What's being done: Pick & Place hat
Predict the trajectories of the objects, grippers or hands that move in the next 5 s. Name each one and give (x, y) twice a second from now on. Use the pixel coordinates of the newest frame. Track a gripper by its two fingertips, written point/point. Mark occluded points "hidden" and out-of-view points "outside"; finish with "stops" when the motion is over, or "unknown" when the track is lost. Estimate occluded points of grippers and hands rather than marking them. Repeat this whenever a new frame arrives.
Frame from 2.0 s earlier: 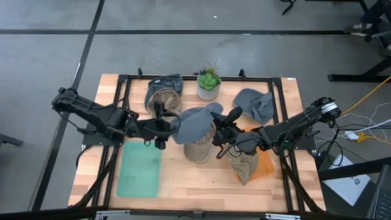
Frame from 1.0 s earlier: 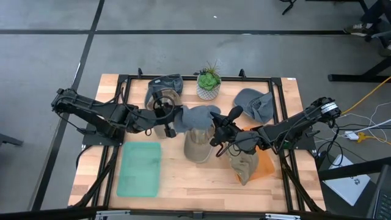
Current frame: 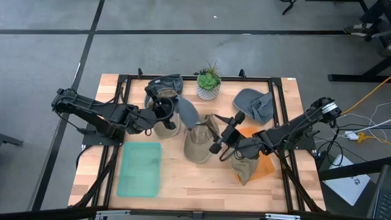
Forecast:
blue cap: (183, 114) (181, 130) (169, 171) (147, 151) (145, 155) (144, 159) (142, 164) stops
robot's left gripper: (177, 96)/(177, 97) (174, 116)/(174, 116) (168, 151)/(168, 151) (138, 146)/(138, 146) (133, 150)/(133, 150) (132, 155)/(132, 156) (132, 166)/(132, 167) (130, 173)/(129, 182) (134, 166)/(132, 177) (146, 136)/(147, 144) (161, 123)/(163, 131)
robot's right gripper: (207, 125)/(214, 115) (206, 136)/(213, 125) (205, 140)/(211, 130) (204, 137)/(211, 127) (204, 132)/(211, 122) (203, 131)/(210, 122) (204, 131)/(211, 122) (205, 131)/(212, 122) (205, 132)/(212, 124) (204, 126)/(212, 118) (211, 114)/(219, 108)

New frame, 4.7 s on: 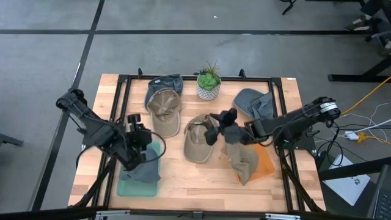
blue cap: (255, 105) (255, 105) (255, 105) (255, 105) (255, 105) (255, 105) (253, 103) (244, 100) (225, 93) (203, 96) (198, 109)
robot's left gripper: (151, 130)/(152, 138) (167, 120)/(169, 127) (182, 123)/(183, 130) (179, 121)/(180, 127) stops
robot's right gripper: (202, 121)/(210, 114) (222, 111)/(230, 106) (241, 111)/(251, 107) (250, 118)/(259, 114) (253, 121)/(262, 118) (253, 120)/(261, 116) (251, 116)/(252, 116) (243, 108)/(244, 108) (229, 86)/(229, 86) (215, 99)/(215, 98) (201, 121)/(201, 120)

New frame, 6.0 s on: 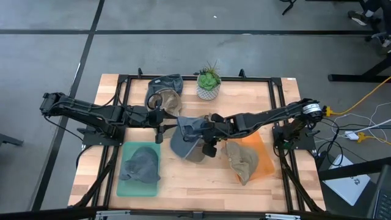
robot's left gripper: (178, 119)/(178, 125) (178, 121)/(178, 128) (178, 121)/(178, 128) (178, 121)/(178, 128) (178, 121)/(178, 128) (178, 122)/(178, 128) (178, 122)/(177, 128) (178, 121)/(178, 127) (179, 117)/(180, 124) (188, 120)/(188, 131) (188, 121)/(188, 131)
robot's right gripper: (202, 139)/(202, 136) (202, 144)/(205, 136) (202, 130)/(207, 124) (205, 129)/(210, 123) (204, 128)/(209, 121) (203, 129)/(208, 122) (203, 130)/(206, 126) (206, 126)/(206, 126) (199, 120)/(199, 120) (198, 122)/(198, 122) (197, 125)/(197, 125)

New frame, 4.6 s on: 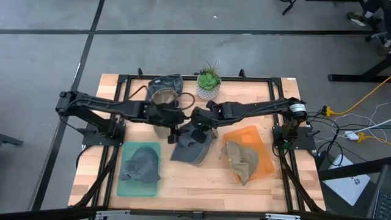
blue cap: (191, 142) (190, 139) (188, 136) (178, 129) (167, 124) (167, 127) (166, 126) (170, 123) (171, 122) (170, 124) (170, 126)
tan cap: (200, 140) (202, 137) (204, 133) (205, 130) stops
robot's left gripper: (189, 120)/(189, 131) (187, 121)/(187, 132) (183, 122)/(183, 127) (173, 114)/(173, 114) (163, 111)/(163, 112) (163, 112)/(163, 112) (163, 113)/(163, 113) (167, 110)/(167, 110) (169, 111)/(169, 112) (167, 120)/(167, 122) (168, 120)/(168, 123)
robot's right gripper: (198, 123)/(198, 123) (195, 124)/(195, 124) (188, 124)/(188, 124) (188, 128)/(189, 125) (192, 140)/(194, 135) (190, 143)/(194, 138) (171, 134)/(176, 126) (166, 131)/(173, 119) (175, 120)/(180, 114) (176, 121)/(177, 120) (179, 121)/(179, 121)

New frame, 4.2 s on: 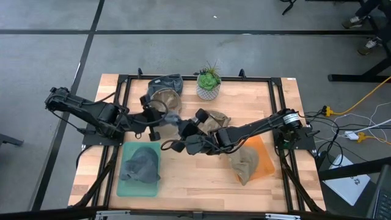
blue cap: (170, 122) (170, 125) (170, 127) (170, 131) (170, 134) (169, 134) (151, 142) (145, 152) (141, 158) (139, 163) (138, 166)
robot's left gripper: (168, 114)/(168, 115) (168, 121)/(167, 123) (169, 120)/(169, 126) (176, 122)/(175, 132) (173, 124)/(173, 129) (167, 125)/(167, 125) (150, 133)/(150, 133) (142, 141)/(142, 141) (142, 146)/(142, 147) (138, 160)/(138, 161) (137, 166)/(136, 170)
robot's right gripper: (176, 119)/(177, 119) (177, 122)/(177, 121) (179, 121)/(179, 120) (175, 123)/(175, 123) (171, 127)/(172, 126) (171, 137)/(173, 132) (179, 144)/(181, 138) stops

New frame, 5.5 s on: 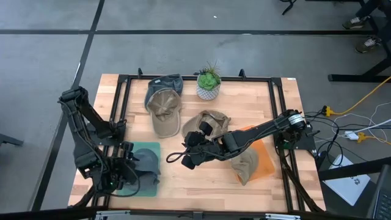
robot's left gripper: (140, 161)/(137, 169) (147, 154)/(146, 162) (154, 153)/(154, 155) (143, 168)/(143, 168) (151, 171)/(151, 171) (157, 152)/(157, 152) (157, 112)/(158, 112) (150, 102)/(151, 104) (146, 97)/(152, 101) (146, 99)/(152, 104) (148, 104)/(149, 104)
robot's right gripper: (183, 143)/(185, 138) (183, 142)/(186, 136) (183, 142)/(186, 136) (183, 142)/(186, 136) (183, 142)/(186, 136) (183, 134)/(186, 129) (189, 135)/(192, 130) (191, 138)/(195, 133) (189, 138)/(192, 133) stops

